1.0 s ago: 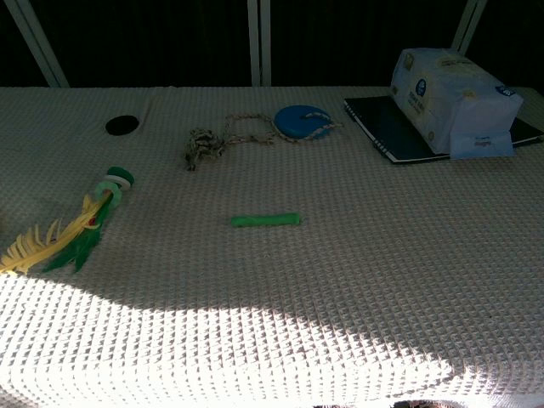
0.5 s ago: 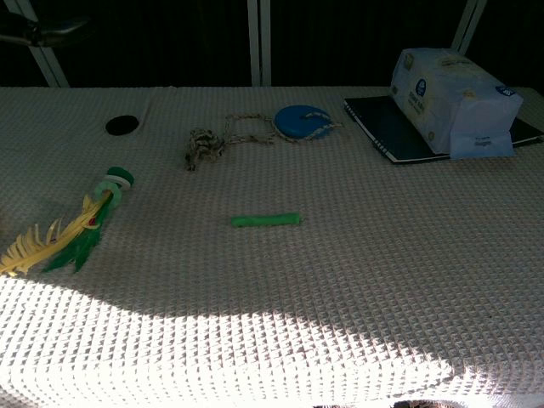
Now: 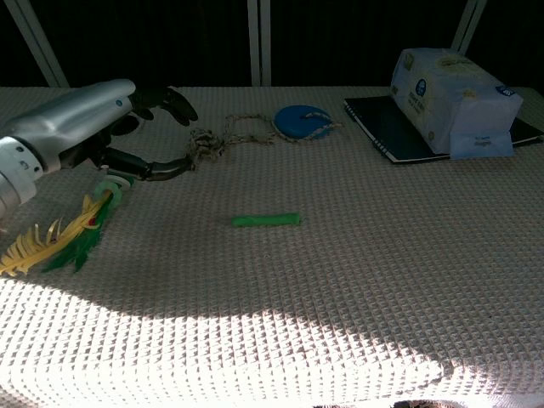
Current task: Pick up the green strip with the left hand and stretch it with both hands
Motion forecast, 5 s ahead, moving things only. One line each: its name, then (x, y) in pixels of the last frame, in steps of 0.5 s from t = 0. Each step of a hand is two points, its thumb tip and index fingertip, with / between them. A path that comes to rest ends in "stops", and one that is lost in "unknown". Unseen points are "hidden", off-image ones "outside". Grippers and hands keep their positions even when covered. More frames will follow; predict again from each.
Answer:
green clay strip: (266, 220) (266, 220) (266, 220) (266, 220) (266, 221) (262, 218) (237, 159) (186, 29) (188, 4) (195, 12) (196, 23)
left robot hand: (191, 161)/(196, 119) (257, 214)/(258, 174) (250, 228)/(257, 196) (246, 231)/(253, 209) (248, 230)/(250, 217) (246, 220)/(245, 213) (241, 208)/(240, 203) outside outside (174, 0)/(177, 0) (179, 5)/(179, 1)
right robot hand: outside outside outside outside outside outside outside (385, 159)/(401, 82) (289, 136)/(303, 77) (221, 108)/(225, 73) (208, 84)/(203, 65)

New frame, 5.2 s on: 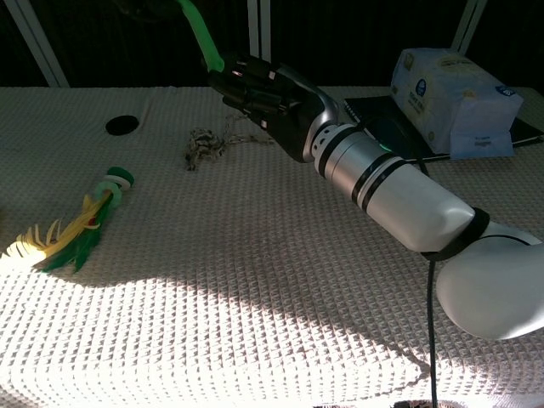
green clay strip: (196, 25) (192, 31) (188, 37) (187, 39) (187, 40) (193, 47) (205, 54) (216, 58) (193, 70) (136, 87) (125, 82)
left robot hand: (182, 8)/(180, 2) (180, 16)/(177, 7) (175, 22)/(172, 14) (175, 25)/(171, 16) (174, 26)/(171, 17) (175, 35)/(172, 27) (180, 52)/(176, 43) (185, 67)/(182, 57) (171, 71)/(167, 62) (125, 70)/(121, 59) (102, 68)/(98, 58)
right robot hand: (209, 77)/(202, 60) (209, 77)/(210, 65) (209, 76)/(211, 68) (207, 75)/(210, 69) (208, 75)/(211, 70) (223, 75)/(226, 69) (250, 71)/(251, 64) (274, 65)/(271, 56) (300, 56)/(296, 47) (346, 46)/(343, 35) (362, 43)/(360, 32)

